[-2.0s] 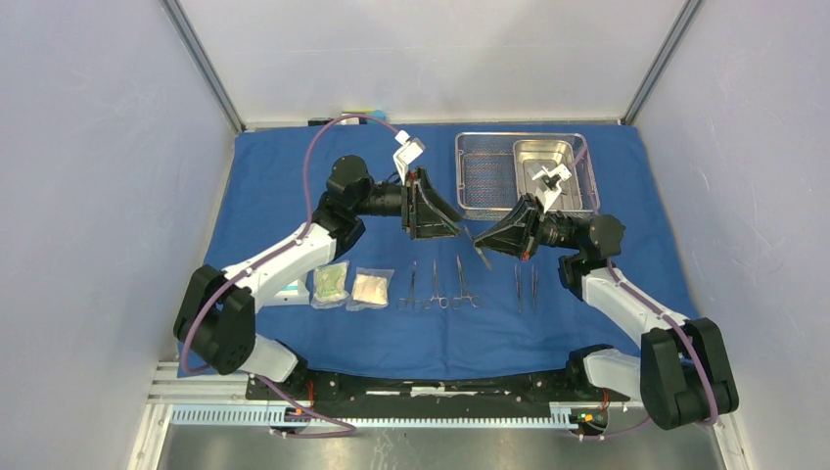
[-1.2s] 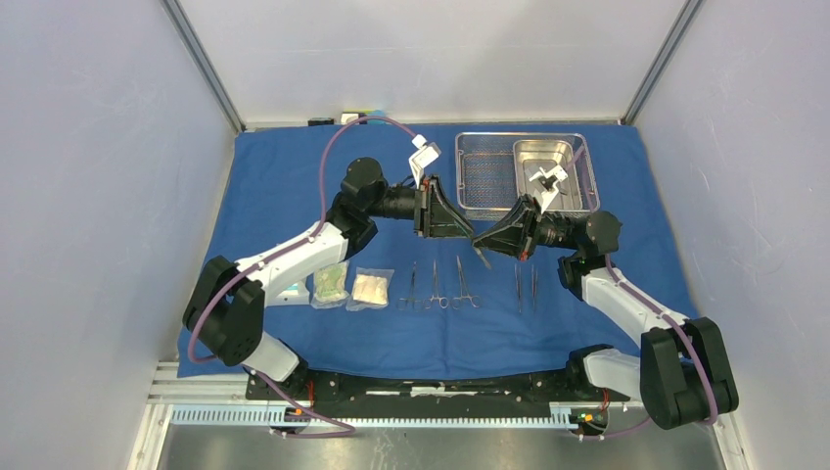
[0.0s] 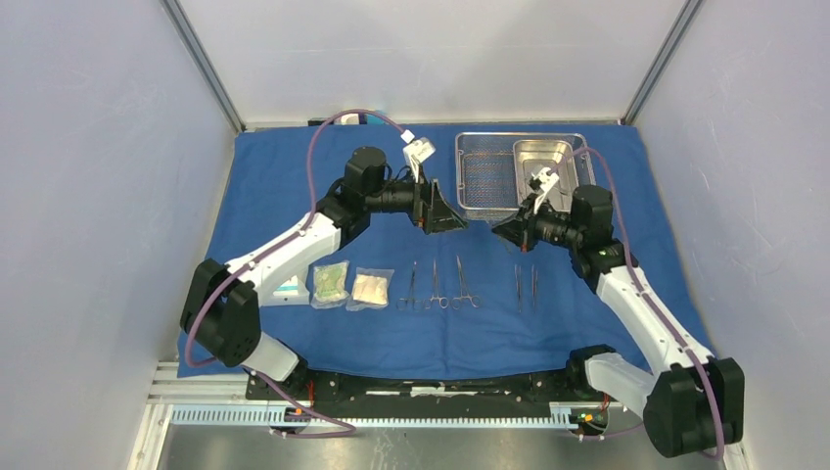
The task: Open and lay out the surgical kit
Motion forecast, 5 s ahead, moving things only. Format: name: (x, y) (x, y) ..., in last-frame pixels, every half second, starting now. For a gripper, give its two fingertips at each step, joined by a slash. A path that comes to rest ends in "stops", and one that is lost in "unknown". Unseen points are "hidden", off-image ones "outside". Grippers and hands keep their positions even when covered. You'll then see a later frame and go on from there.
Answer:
thin metal tweezers: (495, 232) (549, 271) (553, 286) (552, 291) stops
robot's left gripper: (454, 209)/(467, 223) (426, 195)/(448, 206) stops
robot's right gripper: (493, 227)/(493, 227) (540, 256)/(540, 256) (549, 279)/(549, 279) (548, 280)/(548, 280) (547, 281)/(547, 281) (547, 283)/(547, 283) (548, 280)/(548, 280) (546, 280)/(546, 280) (543, 280)/(548, 281) (545, 268)/(554, 268) (550, 245)/(574, 241)

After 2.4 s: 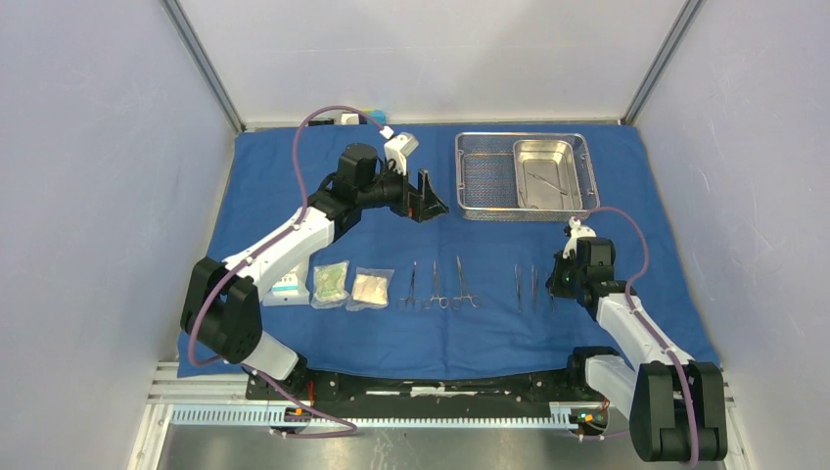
robot's left gripper: (425, 197)/(448, 208) (427, 196)/(449, 207) (426, 198)/(448, 209) (426, 199)/(448, 210) (426, 200)/(448, 211) (425, 200)/(447, 211) (399, 169)/(425, 175) (388, 171)/(412, 172) (386, 173)/(410, 177) (392, 171)/(415, 174) (394, 172)/(416, 175)
robot's right gripper: (547, 283)/(547, 283) (549, 280)/(549, 280) (546, 280)/(546, 280) (544, 280)/(548, 281) (544, 270)/(553, 270) (551, 254)/(569, 252) (550, 179)/(584, 169) (537, 168)/(564, 155) (536, 178)/(556, 160) (543, 182)/(560, 169) (548, 180)/(553, 176)

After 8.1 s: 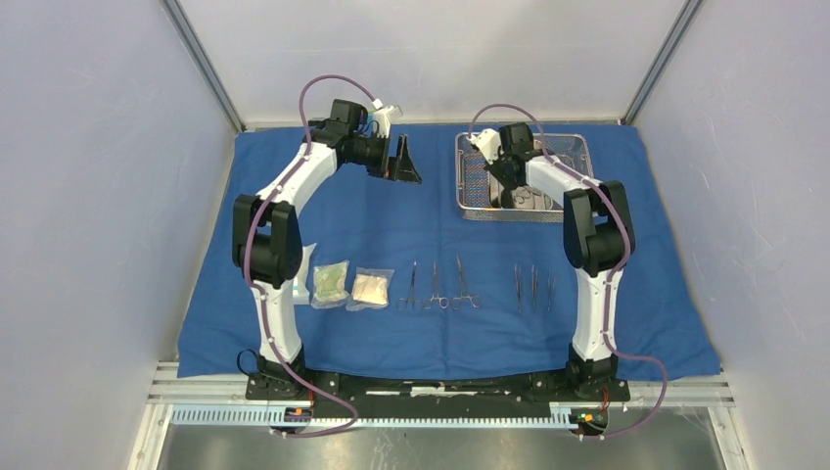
steel surgical scissors: (523, 192) (521, 191) (517, 190) (517, 188) (519, 188) (520, 187) (521, 185) (516, 176) (514, 163) (506, 211) (499, 262)
robot's left gripper: (402, 177)/(420, 181) (402, 177)/(421, 181) (402, 177)/(421, 181) (403, 176)/(422, 180) (403, 176)/(422, 179) (404, 176)/(422, 179) (404, 176)/(422, 179) (419, 158)/(436, 159) (437, 150)/(454, 149) (423, 158)/(442, 159) (398, 168)/(422, 177)
robot's right gripper: (510, 182)/(510, 181) (507, 180)/(514, 174) (494, 175)/(502, 168) (492, 174)/(498, 167) (497, 171)/(498, 170) (500, 169)/(500, 168) (504, 155)/(504, 155) (500, 149)/(500, 149) (498, 132)/(498, 132) (491, 169)/(492, 169) (483, 233)/(483, 233)

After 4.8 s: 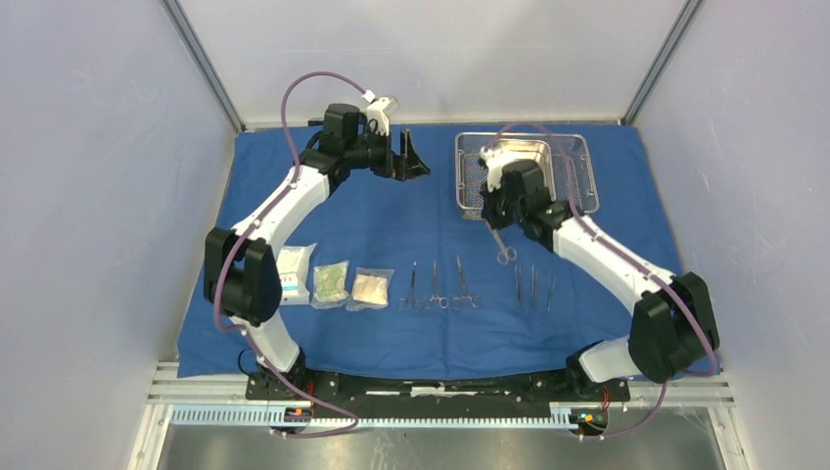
steel surgical scissors: (501, 243) (495, 280) (488, 287) stops
robot's left gripper: (406, 165)/(429, 171) (385, 169)/(411, 183) (378, 181)/(404, 194) (377, 179)/(404, 193) (379, 179)/(405, 194) (380, 181)/(406, 195) (381, 182)/(407, 195) (381, 181)/(406, 195) (381, 181)/(406, 196) (380, 182)/(405, 197) (366, 177)/(395, 190)
robot's right gripper: (484, 212)/(485, 212) (482, 250)/(482, 250) (477, 257)/(477, 257) (480, 253)/(481, 253) (483, 254)/(483, 254) (485, 256)/(485, 256) (487, 259)/(487, 259) (486, 261)/(487, 261) (481, 257)/(487, 256) (482, 253)/(487, 252) (486, 218)/(507, 212)

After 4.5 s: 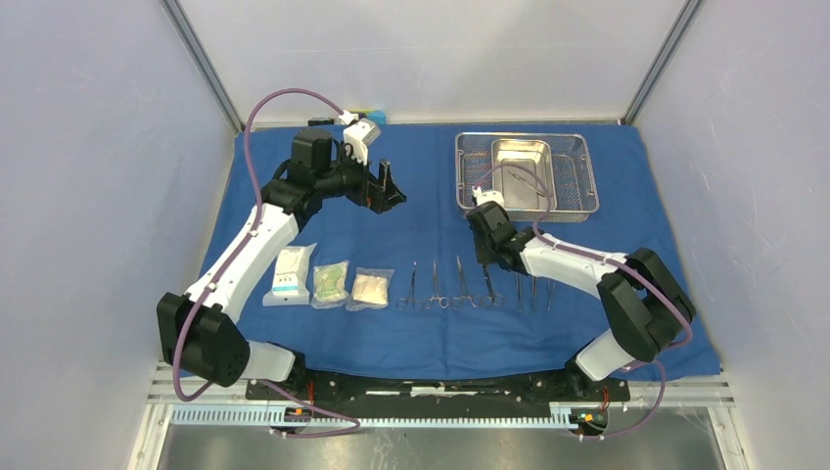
robot's left gripper: (380, 182)/(405, 197) (364, 177)/(394, 189) (341, 165)/(376, 174) (344, 154)/(378, 162) (352, 170)/(384, 179) (363, 167)/(394, 175) (366, 165)/(396, 174) (368, 167)/(397, 175) (369, 167)/(398, 175) (370, 167)/(399, 175) (378, 167)/(406, 175)
robot's right gripper: (482, 251)/(488, 250) (487, 215)/(509, 208) (503, 164)/(539, 150) (496, 164)/(525, 145) (507, 163)/(529, 146) (505, 168)/(522, 155) (508, 169)/(517, 161) (508, 170)/(515, 165) (514, 170)/(516, 169) (515, 169)/(515, 169) (513, 157)/(513, 157)

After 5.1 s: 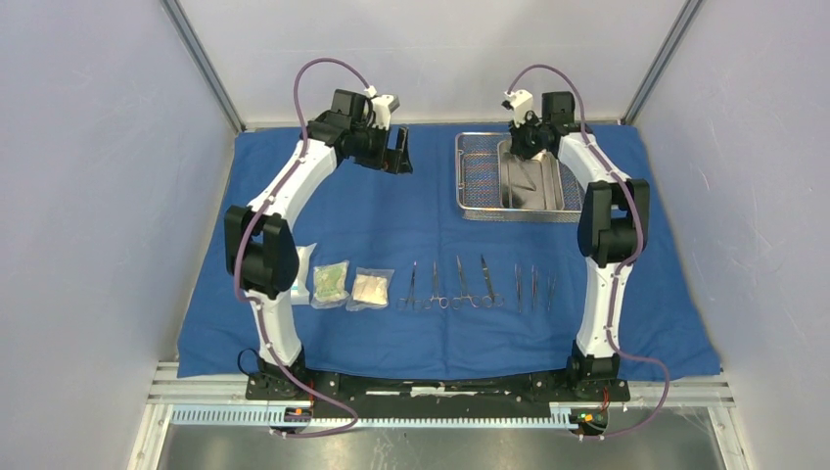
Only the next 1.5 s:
slim metal scalpel handle: (525, 175) (521, 170) (521, 162) (516, 159)
robot's left gripper: (385, 164)/(411, 170) (426, 151)/(449, 159) (476, 152)/(493, 164) (502, 148)/(518, 160)
robot's right gripper: (513, 150)/(513, 150) (513, 144)/(513, 144) (517, 136)/(517, 136) (517, 128)/(517, 128)

